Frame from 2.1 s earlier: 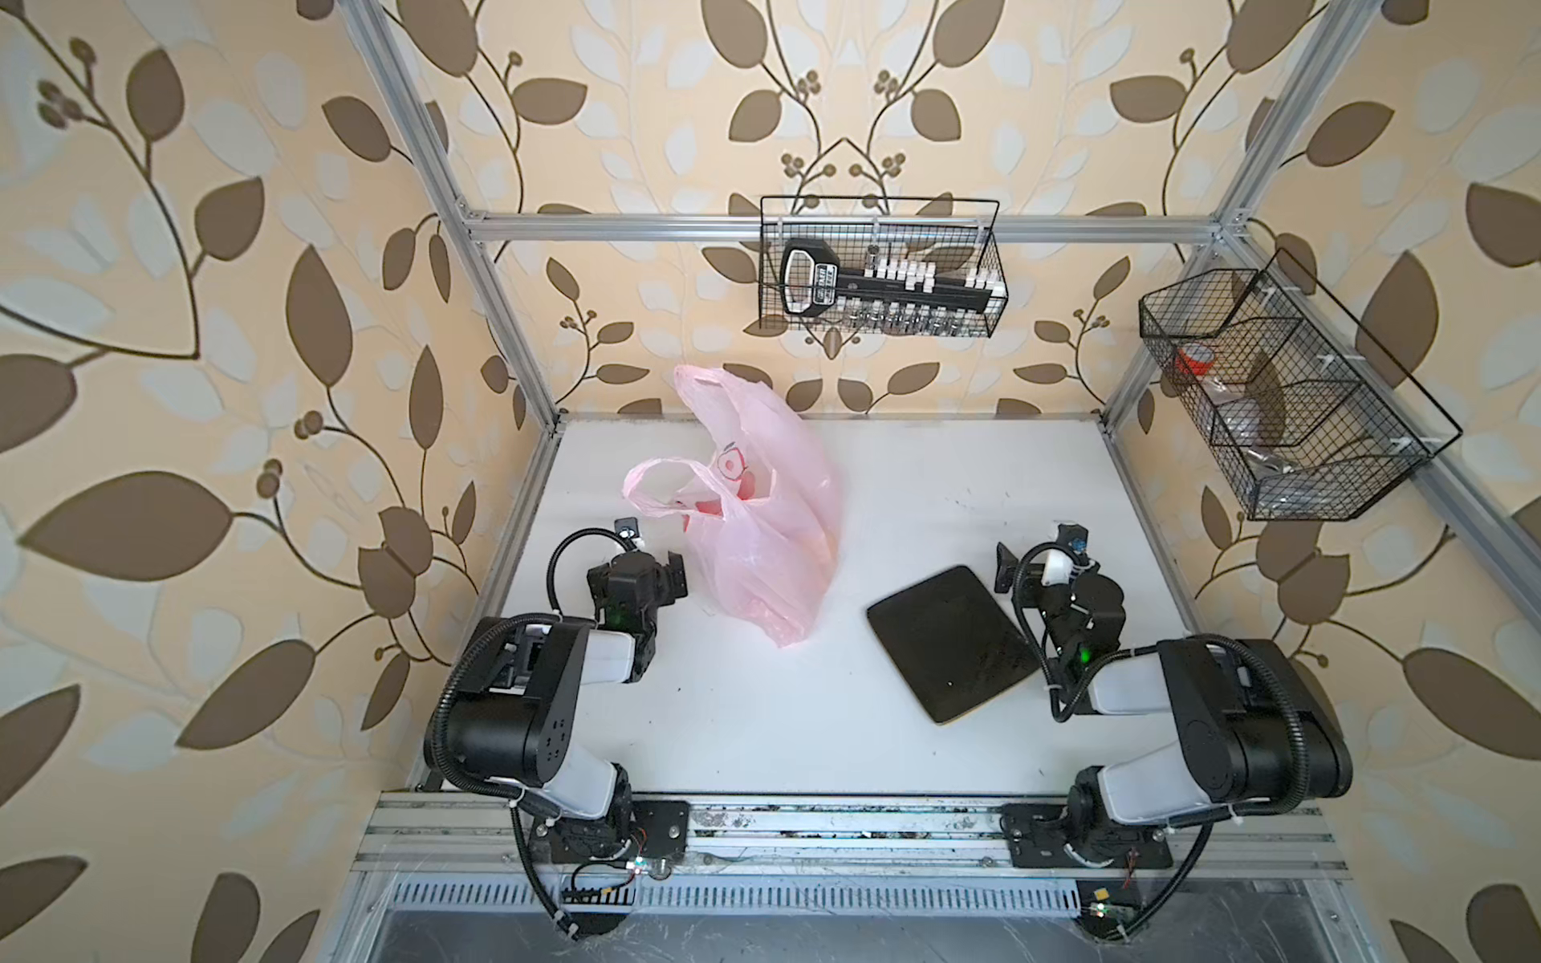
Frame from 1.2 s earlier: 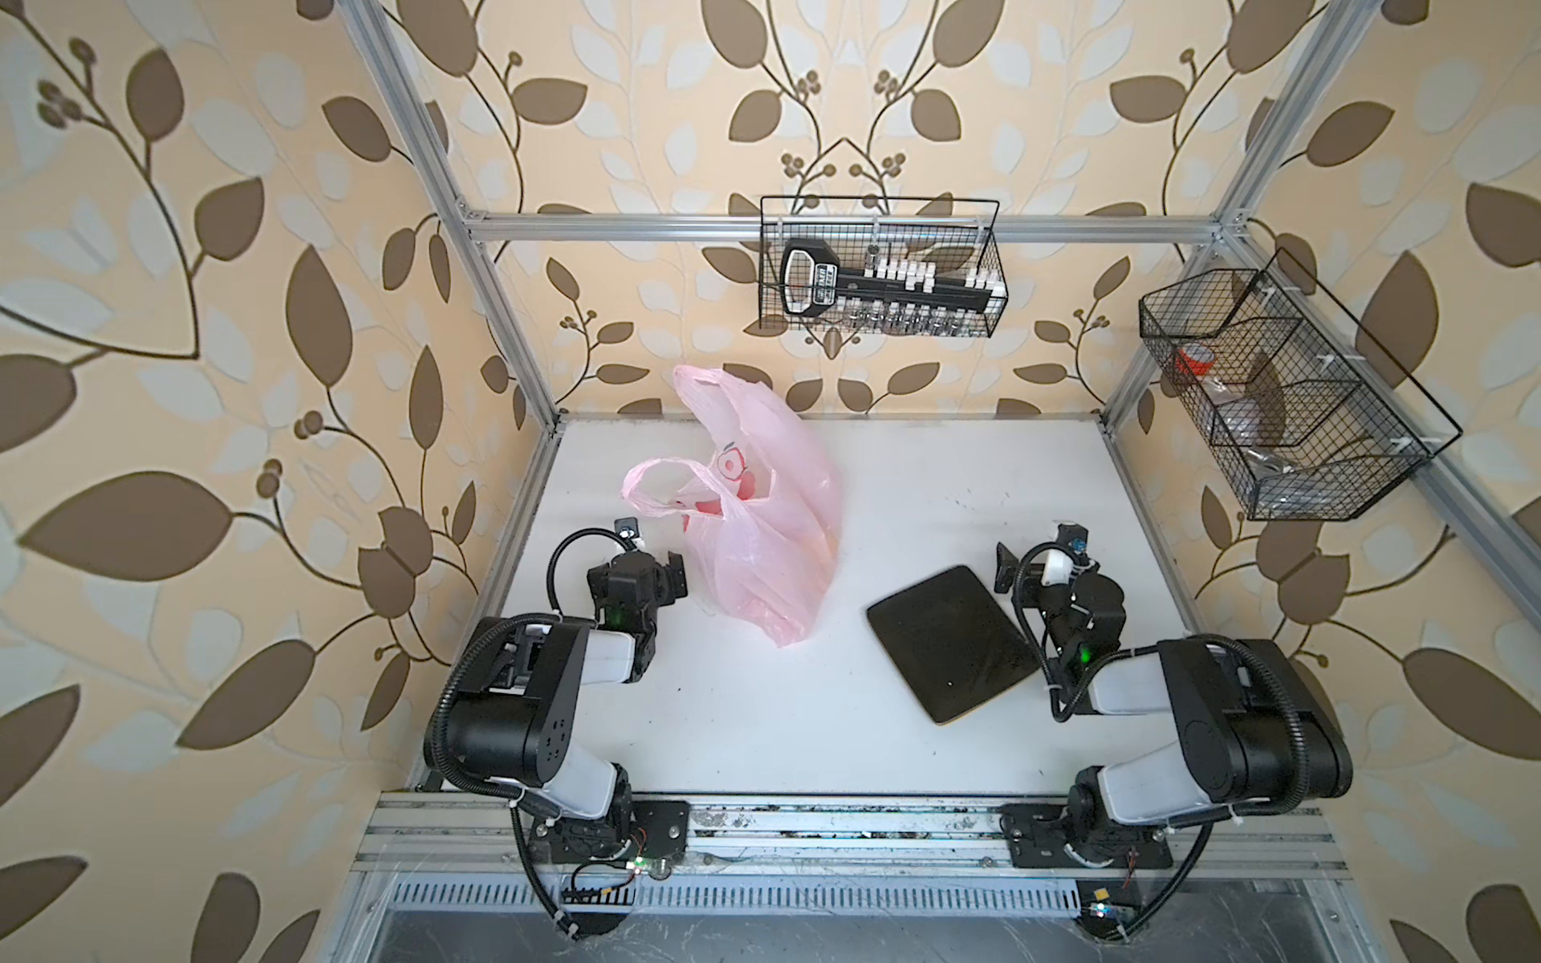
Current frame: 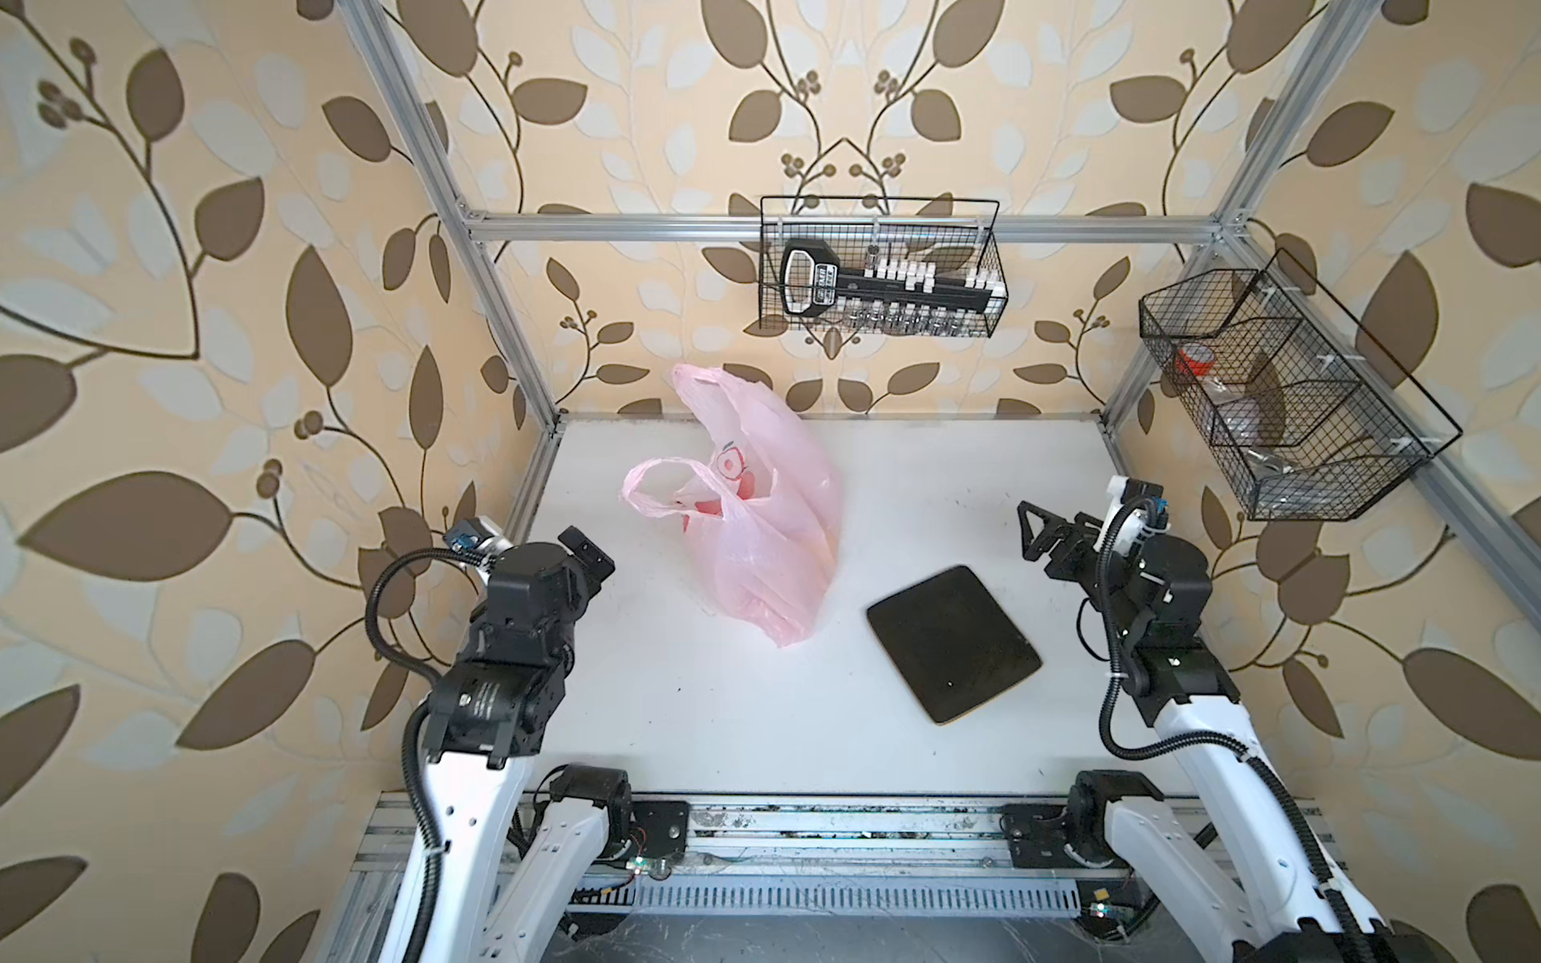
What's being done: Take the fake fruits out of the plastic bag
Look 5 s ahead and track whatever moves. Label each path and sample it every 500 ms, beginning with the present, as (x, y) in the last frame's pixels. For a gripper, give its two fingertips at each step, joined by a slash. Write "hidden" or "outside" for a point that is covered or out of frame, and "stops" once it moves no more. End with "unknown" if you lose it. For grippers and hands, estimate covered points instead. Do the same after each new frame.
pink plastic bag: (756, 510) (756, 510) (756, 510) (756, 509) (742, 487) (713, 455) (714, 472) (734, 498) (742, 501) stops
robot's left gripper: (519, 587)/(579, 535) (609, 593)/(653, 541) (666, 517)/(701, 467) (692, 478)/(717, 445) (682, 426)/(684, 425) (681, 338)/(683, 336) (746, 444)/(747, 442) (771, 591)/(773, 590) (764, 618)/(765, 617) stops
robot's right gripper: (1021, 506)/(1073, 516) (979, 538)/(1020, 549) (982, 532)/(1023, 544) (983, 534)/(1026, 546) (986, 536)/(1031, 545) (988, 526)/(1034, 535) (986, 538)/(1032, 547) (977, 541)/(1021, 548) (861, 520)/(908, 497) (747, 461)/(799, 435) (747, 404)/(765, 401)

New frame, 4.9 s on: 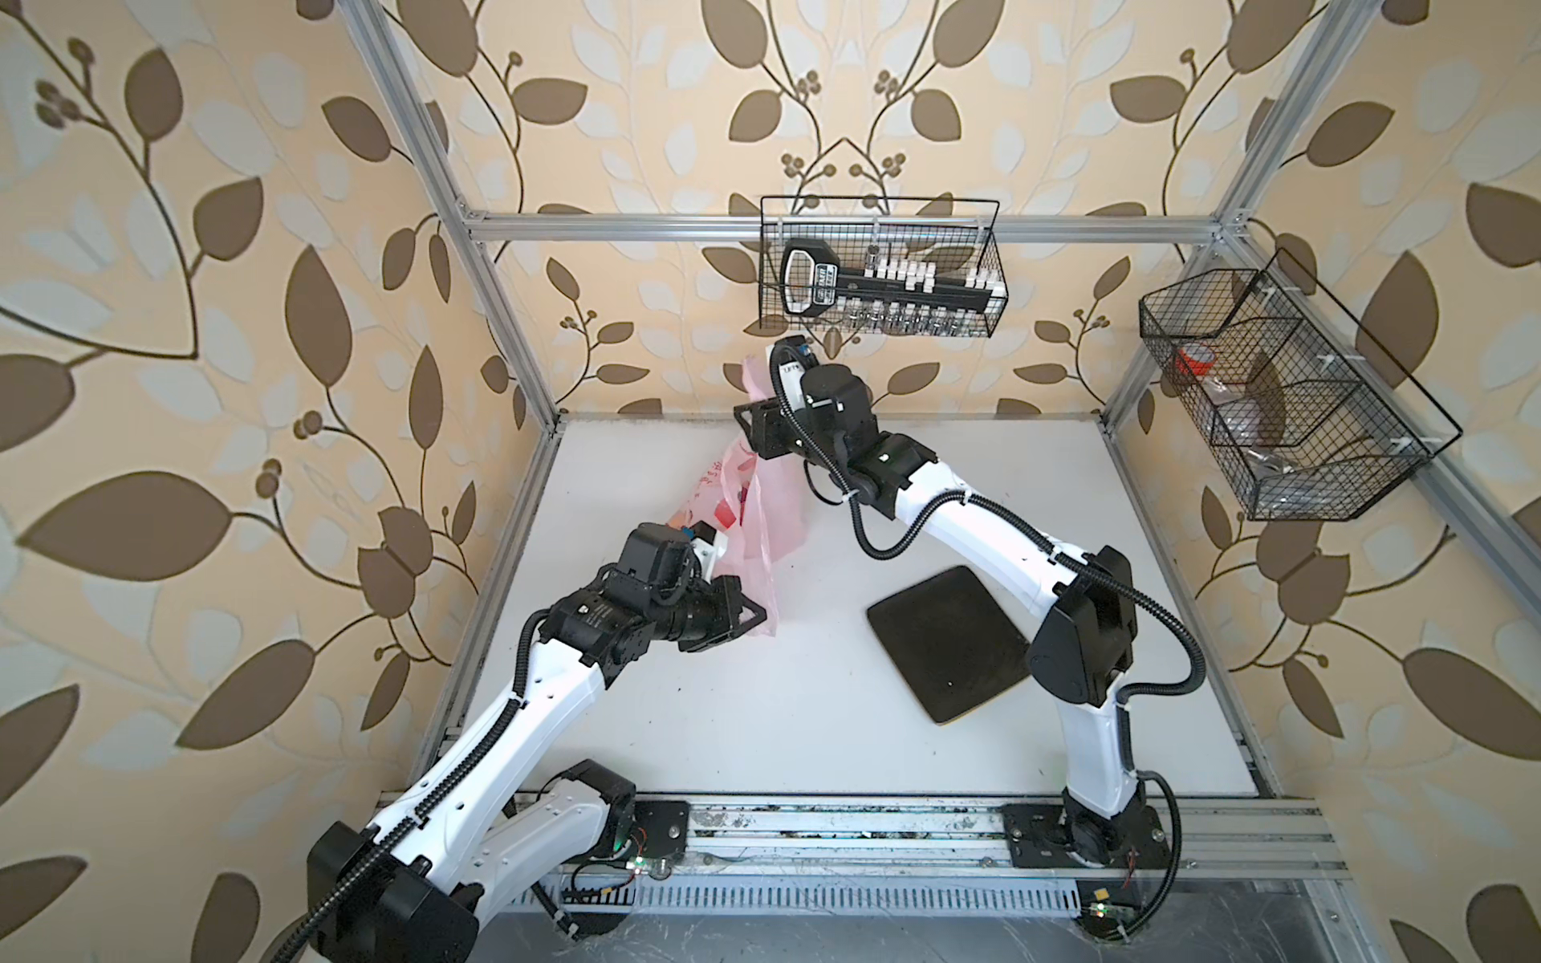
pink plastic bag: (742, 501) (786, 529) (811, 576) (818, 599) (838, 597) (821, 597) (840, 591) (843, 590) (836, 590) (826, 587) (805, 592)
yellow fake pear: hidden (783, 532) (810, 564) (824, 583) (826, 583) (824, 578) (821, 576) (821, 573) (821, 571) (819, 568) (809, 580)
red-orange fake apple: (725, 515) (795, 517) (840, 556) (855, 578) (855, 575) (853, 573) (854, 573) (855, 571) (855, 571) hidden hidden
red fake strawberry: hidden (792, 518) (823, 548) (838, 566) (838, 566) (836, 564) (836, 561) (836, 559) (836, 559) (833, 556) hidden
robot's left gripper: (764, 615)/(765, 614) (751, 605)/(752, 605) (753, 640)/(754, 639) (759, 660)/(760, 659) (757, 657)/(759, 657) (758, 648)/(760, 647) (754, 637)/(755, 636) (755, 632)/(757, 631) (754, 630)/(756, 629) (750, 625)/(751, 624) (727, 636)/(729, 635)
robot's right gripper: (737, 408)/(764, 403) (825, 432)/(826, 432) (889, 577)/(890, 577) (896, 617)/(923, 612) (931, 580)/(974, 571) (829, 602)/(858, 590) (915, 636)/(966, 626) (1050, 609)/(1104, 623) (847, 573)/(883, 556) (838, 569)/(870, 563) (811, 657)/(841, 645)

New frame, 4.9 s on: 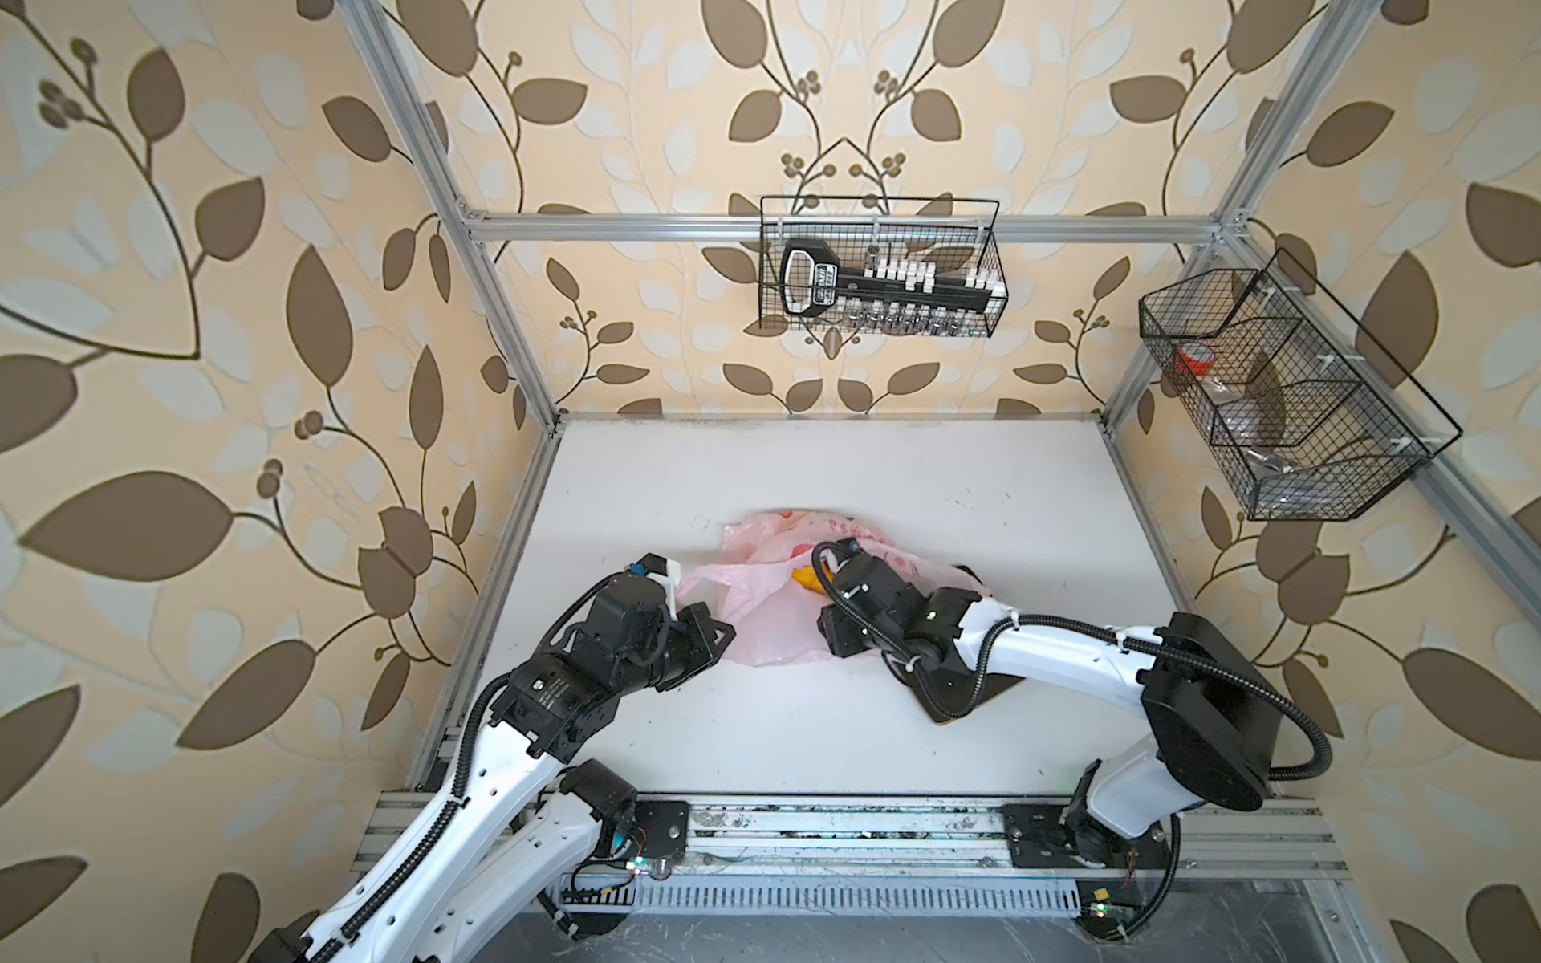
yellow fake pear: (811, 578) (802, 587) hidden hidden hidden (797, 583) (885, 556) (1032, 542) (1033, 619) (998, 626) (980, 623)
robot's right gripper: (820, 625)/(848, 616) (805, 592)/(838, 586) (784, 574)/(821, 575) (769, 576)/(801, 573) (762, 570)/(793, 564) (776, 590)/(806, 581) (854, 564)/(886, 556) (1043, 512)/(1083, 525) (1018, 583)/(1049, 602) (966, 598)/(994, 613) (952, 598)/(987, 615)

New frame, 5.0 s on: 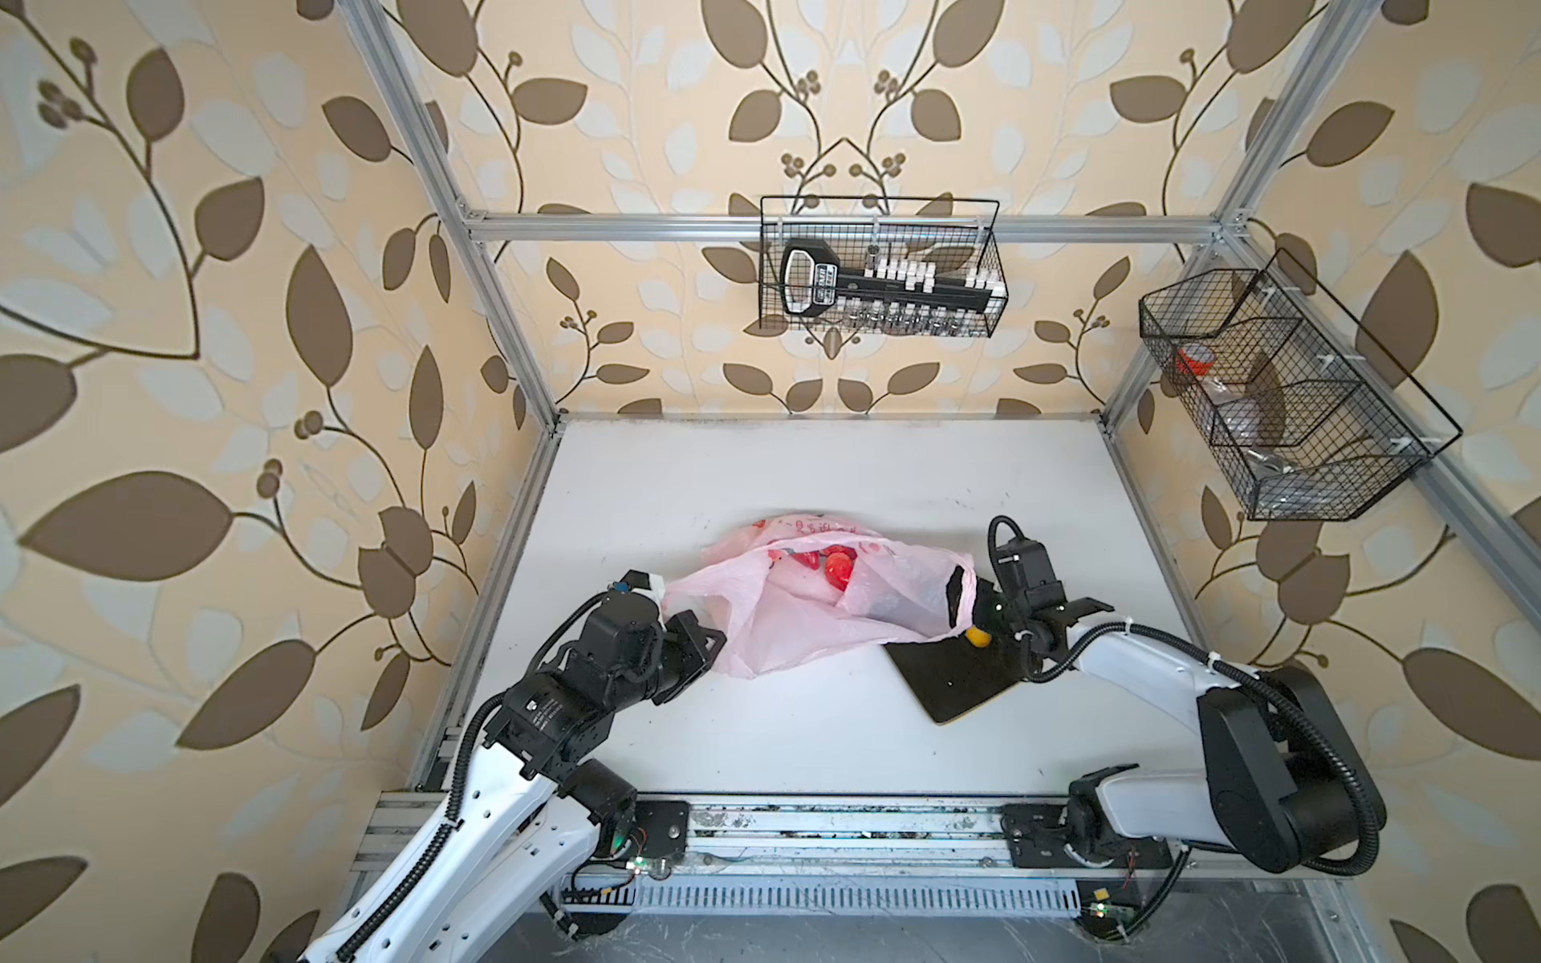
pink plastic bag: (814, 592) (814, 592) (814, 595) (807, 596) (795, 602) (788, 607) (789, 611) (781, 602) (771, 584) (776, 581) (797, 583)
robot's right gripper: (953, 598)/(986, 614) (960, 583)/(1007, 605) (1000, 509)/(1030, 516) (822, 589)/(847, 579) (820, 620)/(851, 605) (798, 650)/(833, 629) (763, 591)/(791, 586) (739, 571)/(769, 573) (737, 557)/(763, 559) (743, 552)/(760, 552) (770, 570)/(787, 568)

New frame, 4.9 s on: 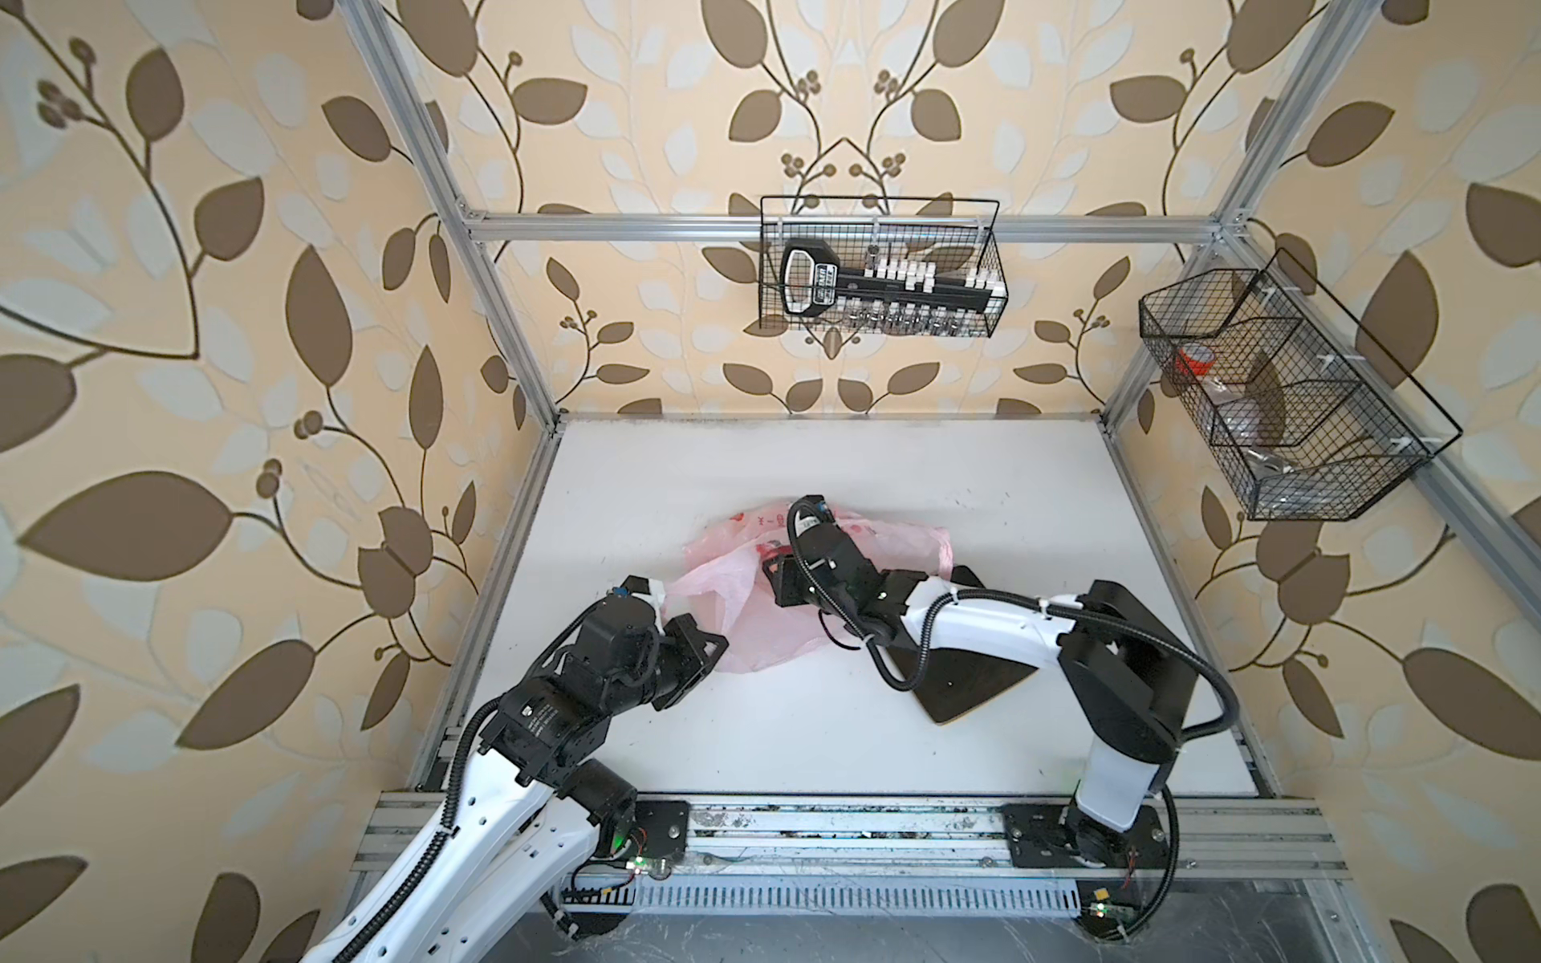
small pink fake peach: (775, 571) (864, 610) (917, 633) hidden hidden hidden (954, 662) hidden (954, 662) stops
robot's right gripper: (766, 565)/(782, 564) (844, 566)/(860, 561) (924, 692)/(940, 689) (953, 681)/(972, 686) (951, 662)/(969, 669) (950, 660)/(985, 672) (981, 574)/(1006, 581) (819, 593)/(842, 586) (798, 570)/(821, 560) (801, 551)/(829, 537) (785, 575)/(811, 558)

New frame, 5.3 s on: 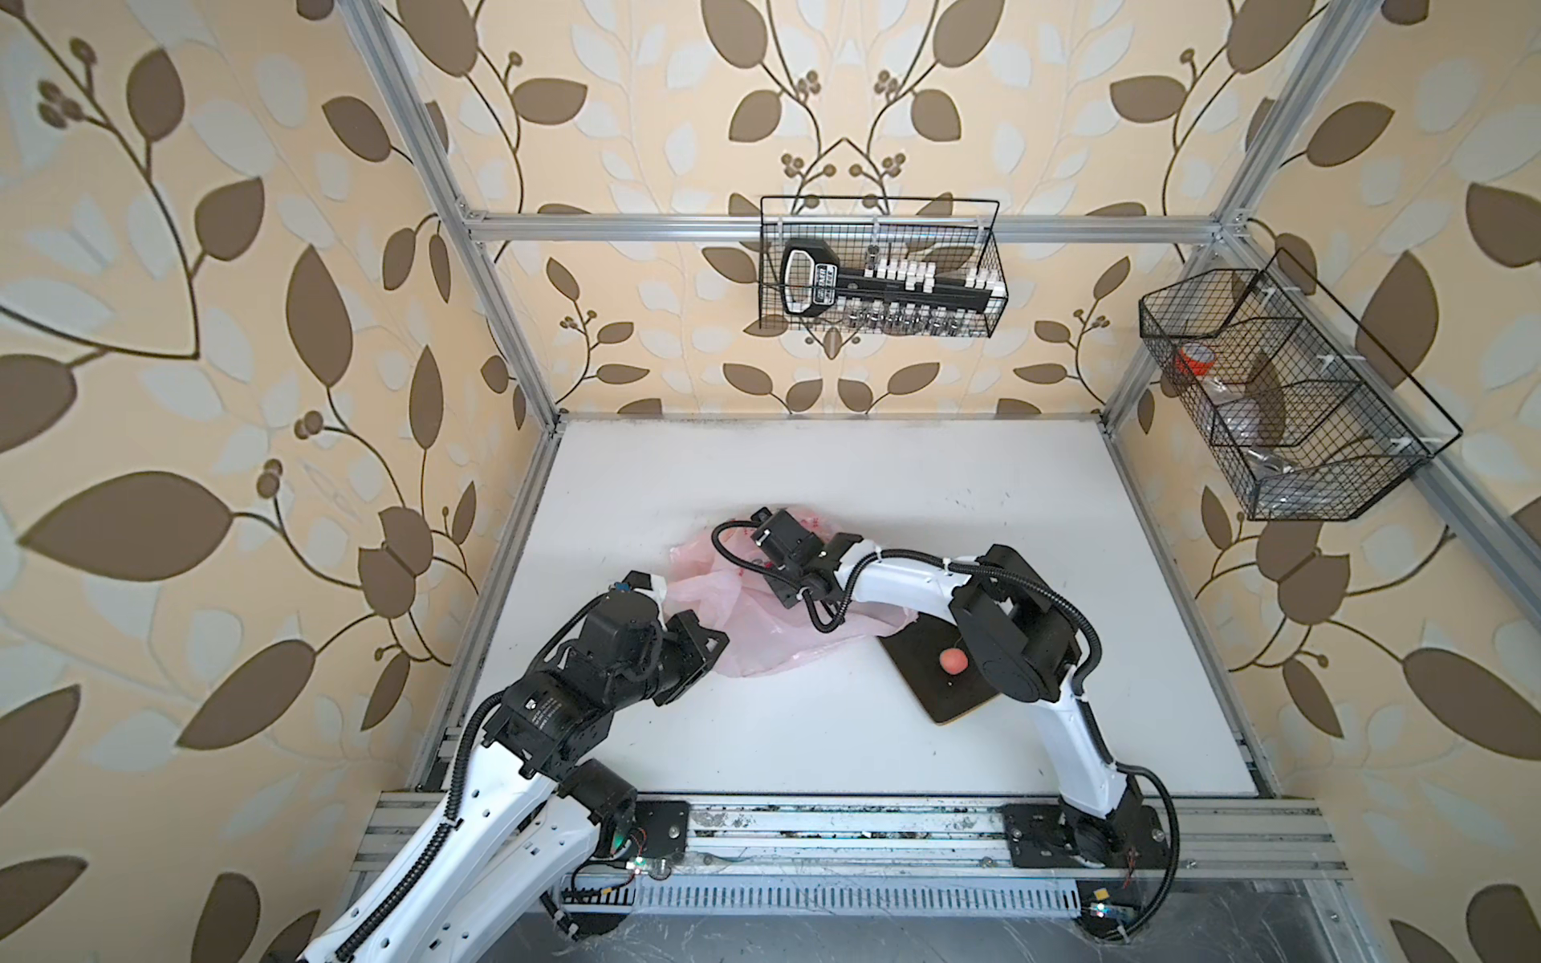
pink plastic bag: (778, 595) (785, 590) (795, 603) (804, 611) (811, 612) stops
red-orange fake apple: hidden (763, 566) (802, 612) (842, 667) (925, 619) (984, 613) (998, 669) (992, 666) (990, 662) (990, 662) hidden
robot's right gripper: (781, 578)/(801, 563) (749, 581)/(767, 562) (782, 627)/(796, 603) (841, 678)/(859, 660) (873, 639)/(893, 622) (1014, 608)/(1041, 619) (988, 653)/(1009, 670) (978, 640)/(1009, 668) (1009, 571)/(1038, 590) (858, 610)/(881, 598) (798, 645)/(818, 636)

